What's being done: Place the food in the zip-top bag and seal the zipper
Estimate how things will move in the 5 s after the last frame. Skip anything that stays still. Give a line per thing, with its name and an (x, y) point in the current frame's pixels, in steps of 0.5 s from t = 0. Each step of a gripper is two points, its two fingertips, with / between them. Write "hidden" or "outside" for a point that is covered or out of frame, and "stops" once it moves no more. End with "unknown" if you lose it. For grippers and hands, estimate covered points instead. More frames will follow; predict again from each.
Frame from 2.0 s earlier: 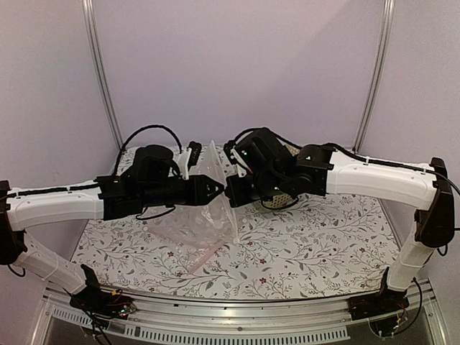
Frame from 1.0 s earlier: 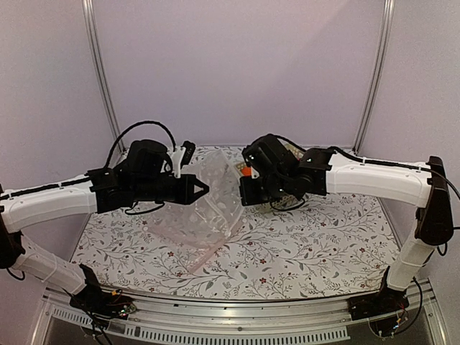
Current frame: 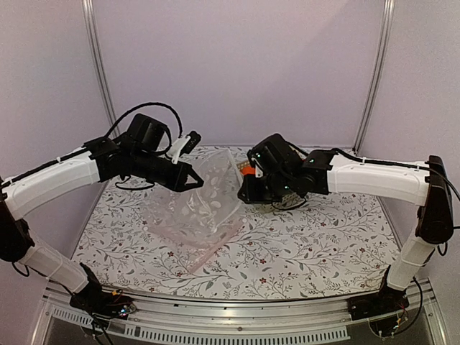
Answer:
white garlic bulb: hidden (280, 189) (280, 189) (280, 189) (279, 190) (278, 189) (278, 183) (279, 172) (278, 160) (258, 163) (237, 174)
robot's right gripper: (240, 194)/(248, 195) (258, 169)/(279, 169) (284, 176)/(306, 176) (277, 180)/(295, 178) (271, 186)/(288, 183) (275, 186)/(283, 185) (279, 173)/(286, 172) (280, 169)/(286, 169) (280, 153)/(286, 153) (252, 156)/(257, 154) (223, 171)/(229, 167)

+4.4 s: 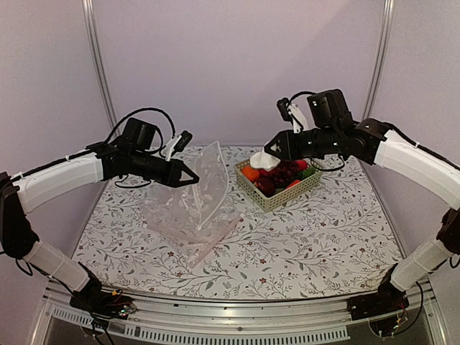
white garlic bulb: (264, 160) (243, 171) (222, 181) (223, 186) (223, 189) (218, 195) (212, 202) (205, 208) (201, 209) (198, 206) (197, 204)
robot's left gripper: (198, 180)/(198, 180) (204, 183)/(204, 183) (207, 186)/(207, 186) (210, 187)/(210, 187) (212, 187)/(212, 187) (210, 186)/(210, 186) (209, 183)/(209, 183) (208, 186)/(208, 186) (204, 183)/(204, 183) (199, 178)/(199, 178) (191, 173)/(191, 173)
robot's right gripper: (266, 149)/(271, 149) (230, 169)/(235, 166) (219, 169)/(225, 166) (231, 172)/(237, 169) (218, 177)/(224, 175) (219, 186)/(226, 184) (213, 190)/(230, 185) (209, 182)/(233, 175) (214, 176)/(238, 168) (258, 146)/(285, 144) (288, 158)/(308, 161)

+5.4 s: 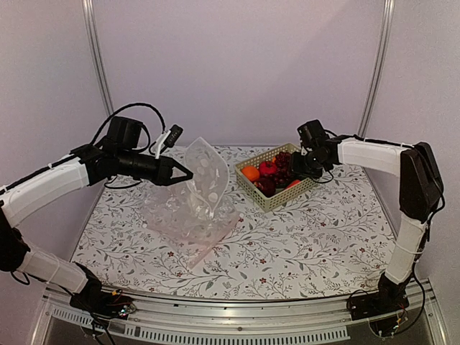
bunch of purple grapes: (285, 170) (285, 170) (285, 170) (285, 170) (287, 169) (293, 166) (297, 157) (301, 147) (303, 147) (284, 157) (246, 167)
robot's left gripper: (191, 176)/(191, 176) (191, 176)/(191, 176) (192, 176)/(192, 176) (192, 176)/(192, 176) (192, 176)/(192, 176) (192, 176)/(192, 176) (192, 177)/(192, 177) (193, 178)/(193, 178) (194, 180)/(194, 180) (198, 184)/(198, 184) (200, 186)/(200, 186)
robot's right gripper: (290, 169)/(304, 172) (290, 167)/(299, 171) (290, 166)/(296, 169) (291, 165)/(293, 166) (294, 164)/(295, 165) (301, 147)/(303, 147) (303, 142)/(305, 143) (306, 129)/(308, 130) (311, 122)/(314, 122) (289, 127)/(291, 126) (250, 137)/(252, 136)

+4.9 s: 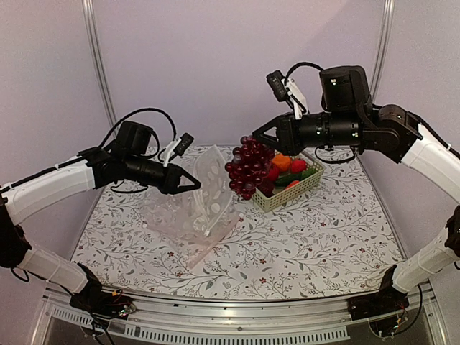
white garlic bulb: (200, 208) (200, 209) (201, 213) (205, 224) (203, 226) (202, 230) (201, 233) (199, 233) (196, 231) stops
bunch of purple grapes: (249, 166) (226, 174) (219, 178) (221, 197) (212, 210) (209, 214) (205, 218) (202, 218) (199, 216) (195, 213) (195, 213)
robot's left gripper: (200, 186)/(200, 186) (201, 187)/(201, 187) (202, 188)/(202, 188) (202, 187)/(202, 187) (203, 188)/(203, 188) (203, 188)/(203, 188) (203, 188)/(203, 188) (200, 186)/(200, 186) (192, 179)/(192, 179) (186, 175)/(186, 175) (186, 174)/(186, 174)
robot's right gripper: (254, 135)/(257, 134) (226, 143)/(229, 142) (218, 155)/(220, 154) (221, 175)/(222, 175) (213, 191)/(215, 191) (208, 200)/(213, 199) (203, 197)/(216, 195) (205, 184)/(224, 181) (234, 165)/(261, 159) (268, 169)/(292, 164) (262, 178)/(284, 173)

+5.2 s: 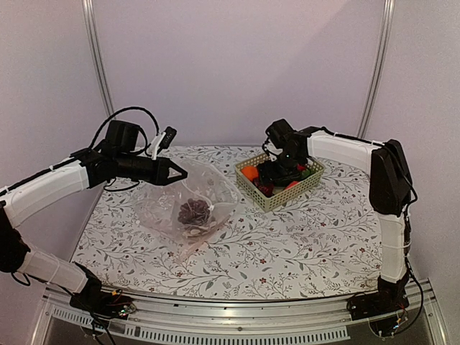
dark red apple: (264, 187) (263, 187) (261, 187) (260, 185) (262, 167) (259, 155) (237, 167) (225, 183) (212, 197) (208, 204) (210, 205)
robot's left gripper: (186, 175)/(186, 175) (186, 175)/(186, 175) (187, 176)/(187, 176) (188, 178)/(188, 178) (188, 178)/(188, 178) (189, 178)/(189, 178) (191, 179)/(191, 179) (193, 180)/(193, 180) (194, 181)/(194, 181) stops
robot's right gripper: (261, 182)/(282, 177) (256, 189)/(277, 184) (255, 192)/(274, 188) (255, 188)/(274, 184) (257, 172)/(276, 169) (255, 157)/(275, 154) (235, 174)/(254, 165) (221, 191)/(239, 182) (205, 204)/(224, 196) (208, 206)/(228, 198) (213, 203)/(235, 196)

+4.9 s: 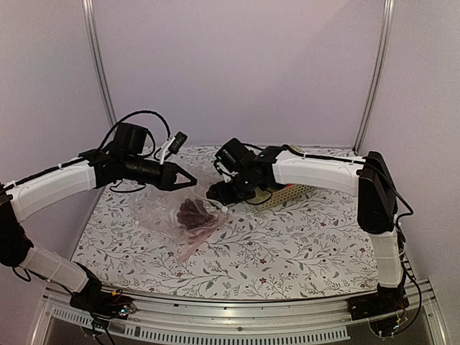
robot's right gripper: (214, 202)/(235, 196) (209, 206)/(232, 198) (203, 193)/(226, 185) (209, 181)/(232, 173) (232, 167)/(257, 161) (267, 164)/(290, 162) (266, 174)/(288, 172) (265, 174)/(286, 173) (262, 173)/(282, 172) (260, 175)/(280, 173) (262, 174)/(278, 173)

